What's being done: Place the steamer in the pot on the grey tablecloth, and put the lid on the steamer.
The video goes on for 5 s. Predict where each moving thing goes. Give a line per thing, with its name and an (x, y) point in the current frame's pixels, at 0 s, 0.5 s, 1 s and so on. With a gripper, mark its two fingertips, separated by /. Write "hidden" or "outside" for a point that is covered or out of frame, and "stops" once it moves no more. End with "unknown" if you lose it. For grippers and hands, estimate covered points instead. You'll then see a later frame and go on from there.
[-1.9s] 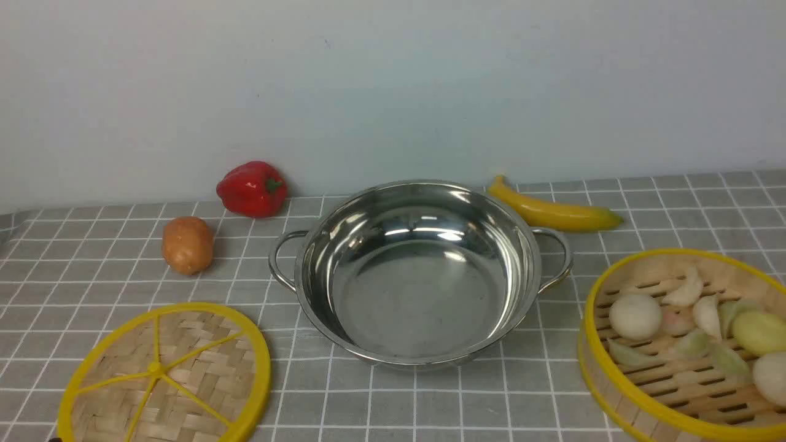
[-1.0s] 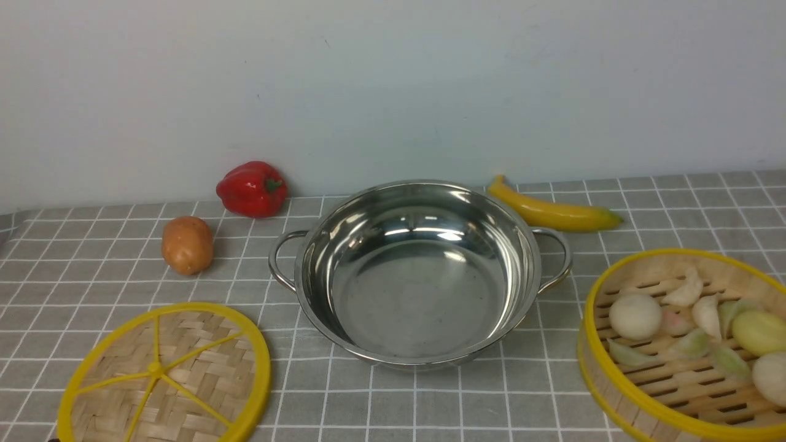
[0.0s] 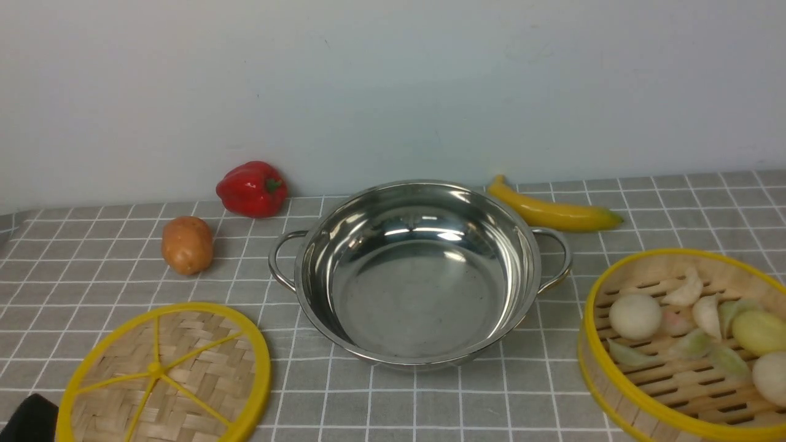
bamboo steamer basket with yellow rim: (709, 351) (709, 351) (709, 351) (709, 351) (709, 351) (709, 351) (709, 351) (709, 351) (710, 351) (679, 291) (626, 192)
robot's left gripper: outside/(47, 410) outside outside outside (30, 381)/(61, 379) (72, 416)/(110, 413) (89, 405)/(127, 400) (90, 398)/(127, 393) stops

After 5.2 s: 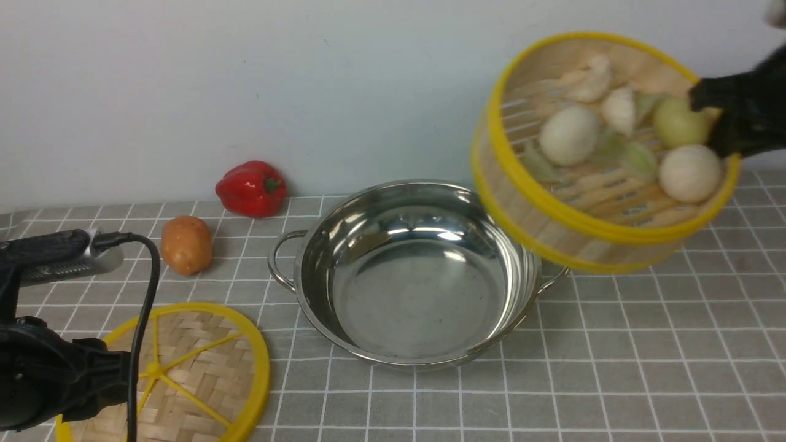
bamboo steamer basket with yellow rim: (605, 152) (431, 229) (416, 264) stops
woven bamboo lid with yellow spokes: (163, 387) (163, 387) (163, 387) (163, 387) (163, 387) (163, 387) (163, 387) (163, 387) (162, 387) (146, 353) (242, 254)
robot's left gripper: (89, 392)/(127, 387) (89, 392)/(127, 387) (89, 392)/(127, 387) (89, 391)/(127, 386) (99, 370)/(135, 365) (127, 365)/(159, 359) (130, 353)/(161, 347) (138, 367)/(168, 361) (148, 368)/(170, 363) (145, 365)/(158, 363) (147, 198)/(162, 197)
robot's right gripper: (692, 159)/(698, 160) (497, 198)/(502, 197) (499, 240)/(506, 239) (483, 244)/(508, 239) (497, 200)/(527, 192) (529, 5)/(569, 2) outside outside outside outside outside

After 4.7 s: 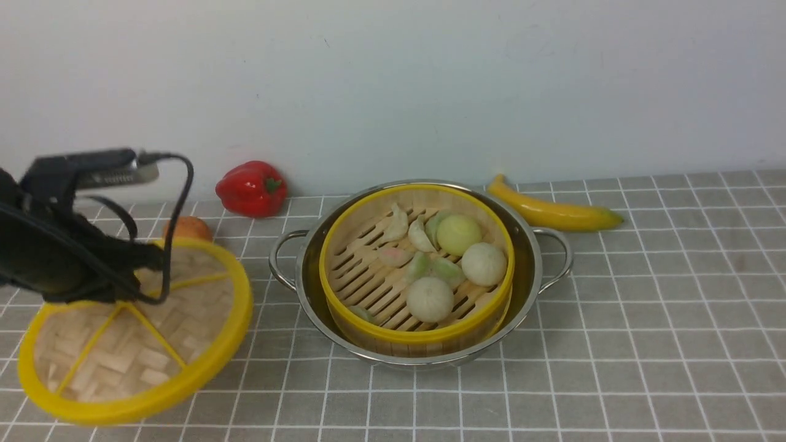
woven bamboo lid with yellow spokes: (136, 330) (313, 203) (398, 247) (414, 254) (415, 257) (421, 257) stops
robot's left gripper: (124, 301)/(138, 299) (285, 165)/(298, 167) (397, 210)/(409, 215) (412, 219)/(423, 223) (415, 222)/(426, 227) (430, 223)/(441, 228) (431, 222)/(442, 228) (431, 221)/(442, 226) stops

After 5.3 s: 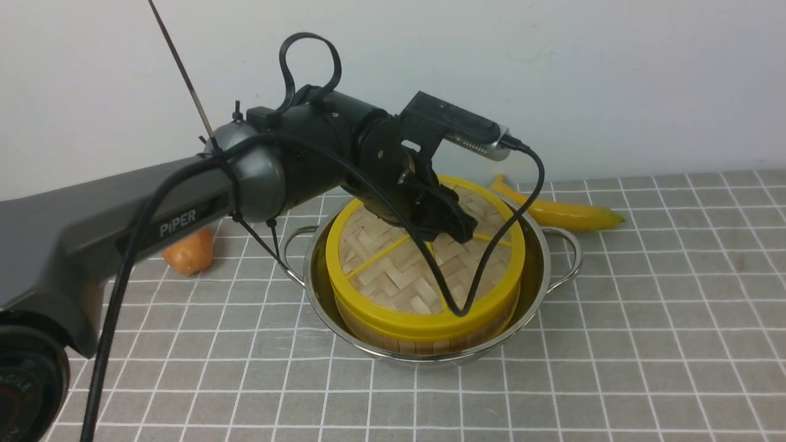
robot's left gripper: (420, 212)/(448, 226) (412, 162)/(447, 178) (267, 64)/(268, 64) outside (94, 334)/(94, 334) (99, 329)/(102, 331) outside outside outside stops

